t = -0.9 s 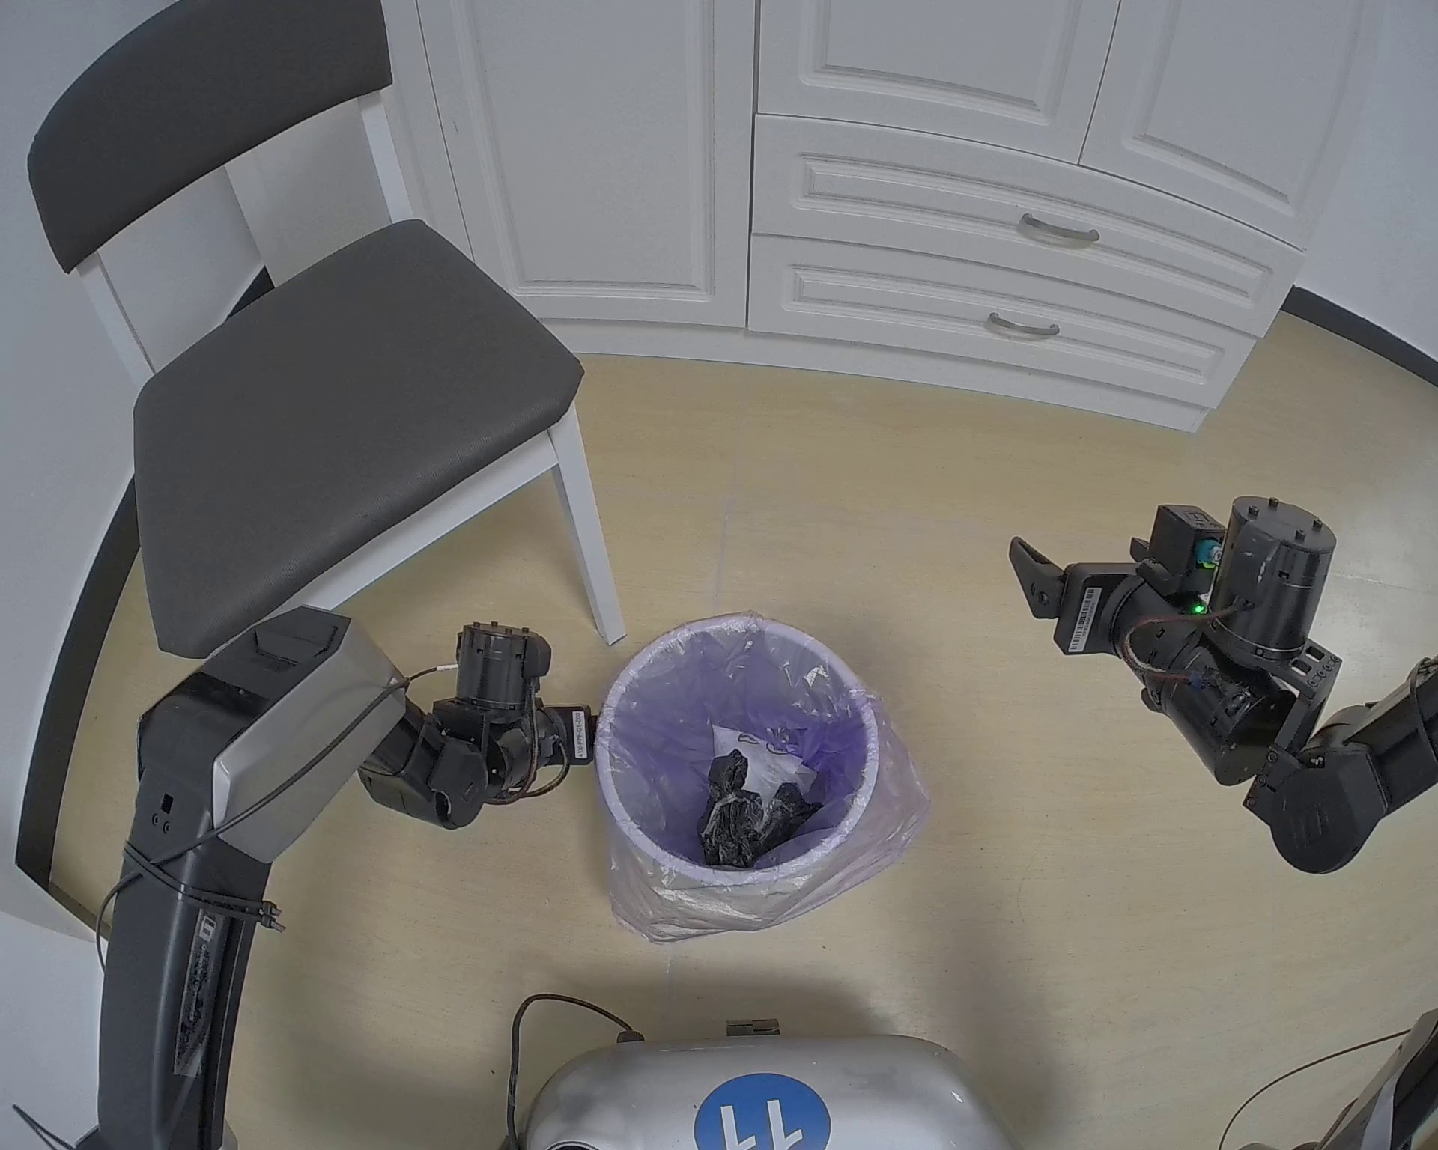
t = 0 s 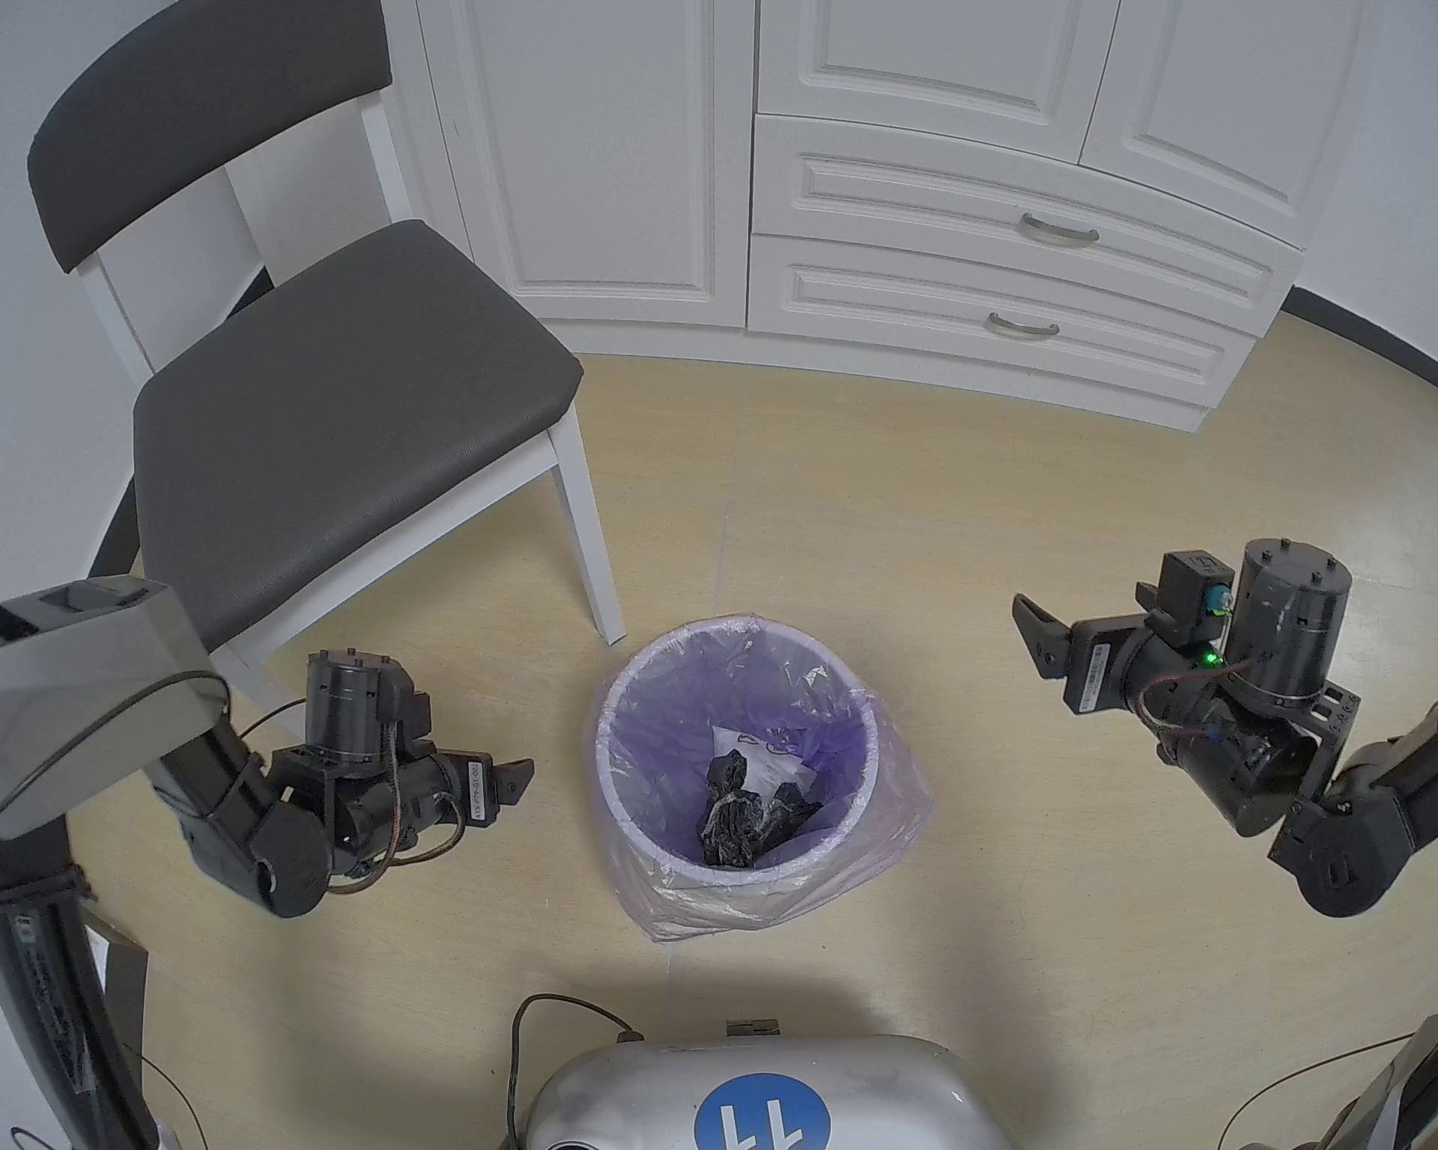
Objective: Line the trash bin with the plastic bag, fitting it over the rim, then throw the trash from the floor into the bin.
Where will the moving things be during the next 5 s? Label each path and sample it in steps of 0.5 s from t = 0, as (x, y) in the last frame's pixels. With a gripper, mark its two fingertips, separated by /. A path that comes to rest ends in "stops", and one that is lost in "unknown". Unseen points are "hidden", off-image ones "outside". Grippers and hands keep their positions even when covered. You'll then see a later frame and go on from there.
robot's left gripper: (422, 756)/(523, 765) (359, 695)/(479, 715) (175, 627)/(287, 628) outside/(51, 643) outside outside outside outside outside/(15, 966) (16, 944)/(103, 967) (42, 954)/(137, 992)
robot's right gripper: (1024, 605)/(1139, 594) (1128, 701)/(1240, 678) (1326, 765)/(1418, 756) outside outside outside (1377, 939)/outside (1355, 962)/(1428, 913) (1338, 980)/(1416, 925) stops

